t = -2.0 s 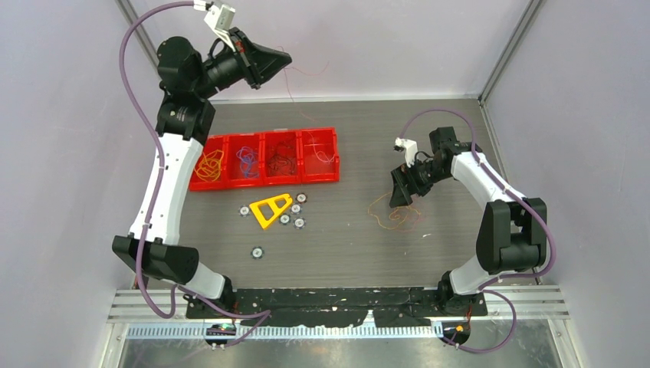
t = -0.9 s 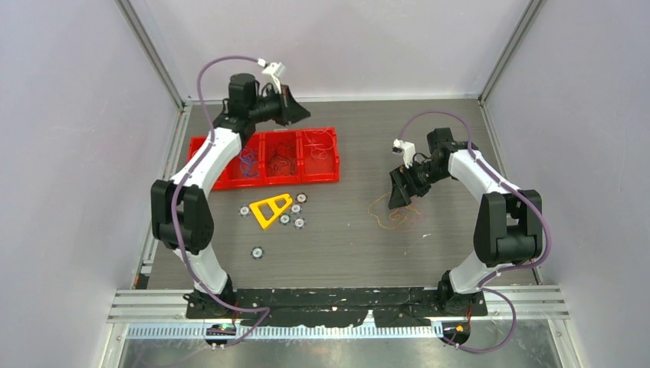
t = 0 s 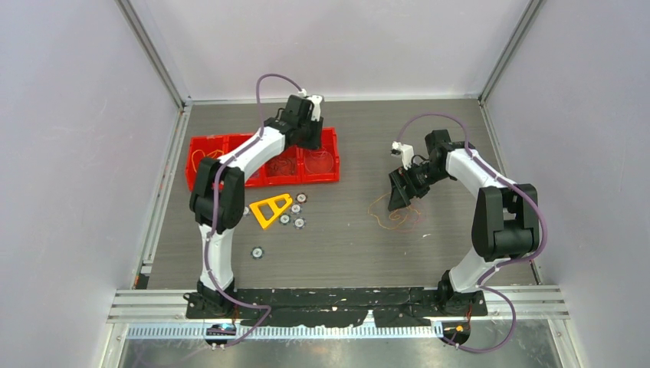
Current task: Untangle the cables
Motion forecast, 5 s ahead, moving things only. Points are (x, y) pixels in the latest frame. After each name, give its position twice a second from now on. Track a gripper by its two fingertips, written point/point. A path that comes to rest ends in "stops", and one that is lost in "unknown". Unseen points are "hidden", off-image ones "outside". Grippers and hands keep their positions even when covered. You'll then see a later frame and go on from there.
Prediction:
yellow-orange cable: (392, 212) (391, 211) (390, 209) (369, 203) (360, 201) (358, 199) (395, 203) (377, 201) (358, 205) (354, 195) (356, 175)
thin pink cable: (405, 213) (405, 213) (403, 212) (381, 212) (370, 215) (377, 200) (405, 197) (384, 200) (363, 207) (357, 194) (356, 176)
robot's left gripper: (315, 145)/(321, 146) (306, 117)/(331, 128) (305, 143)/(323, 165) (332, 186)/(334, 217) (347, 213)/(344, 226) (315, 199)/(316, 200) (299, 194)/(300, 197) (330, 194)/(339, 220) (352, 219)/(353, 219) (355, 195)/(355, 195) (358, 178)/(358, 178)
robot's right gripper: (390, 208)/(403, 199) (396, 209)/(409, 197) (409, 215)/(411, 213) (384, 197)/(384, 196) (374, 209)/(374, 209) (388, 203)/(388, 203) (423, 200)/(423, 199) (396, 190)/(396, 189) (378, 194)/(382, 188) (367, 208)/(381, 196) (349, 198)/(364, 185)

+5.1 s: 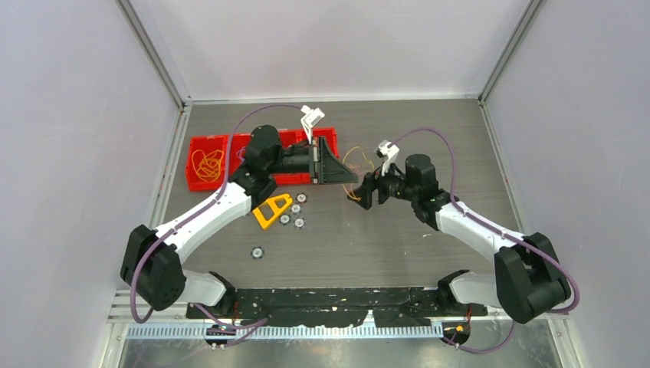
yellow-orange cable: (356, 173) (324, 163) (275, 150) (200, 150) (204, 152) (206, 158) (207, 165) stops
thin pink cable: (355, 175) (384, 176) (405, 180) (406, 184) (404, 184) (403, 184) (399, 186) (394, 189) (390, 189) (376, 197) (359, 194)
robot's left gripper: (358, 178)/(358, 178) (326, 154)/(327, 155) (250, 133)/(251, 134) (213, 120)/(214, 120) (201, 117)/(202, 117) (196, 125)/(197, 126) (205, 154)/(206, 154) (199, 156)/(207, 161) (177, 125)/(199, 137) (216, 159)/(234, 173) (310, 177)/(320, 203)
robot's right gripper: (348, 196)/(362, 183) (365, 184)/(365, 183) (409, 182)/(409, 182) (407, 189)/(407, 189) (405, 191)/(405, 190) (404, 189)/(404, 189) (404, 192)/(405, 192) (402, 190)/(402, 190) (397, 189)/(398, 189) (381, 196)/(382, 195) (353, 199)/(353, 199)

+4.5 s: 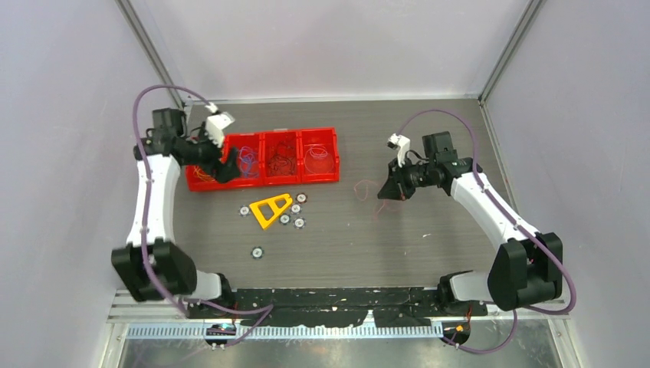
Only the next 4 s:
thin pink cable: (375, 198) (357, 194) (340, 189) (328, 155) (319, 145) (317, 151) stops
robot's left gripper: (225, 157)/(242, 173) (315, 181)/(325, 204) (338, 193)/(338, 193) (328, 138)/(328, 138) (318, 120)/(319, 120) (315, 134)/(315, 134) (308, 131)/(322, 138) (264, 101)/(290, 121) (201, 186)/(231, 192)
robot's right gripper: (378, 196)/(379, 195) (352, 200)/(353, 199) (351, 202)/(352, 199) (372, 185)/(387, 170) (383, 189)/(400, 175) (385, 192)/(402, 178) (387, 195)/(403, 182) (405, 184)/(426, 174) (417, 195)/(440, 189)

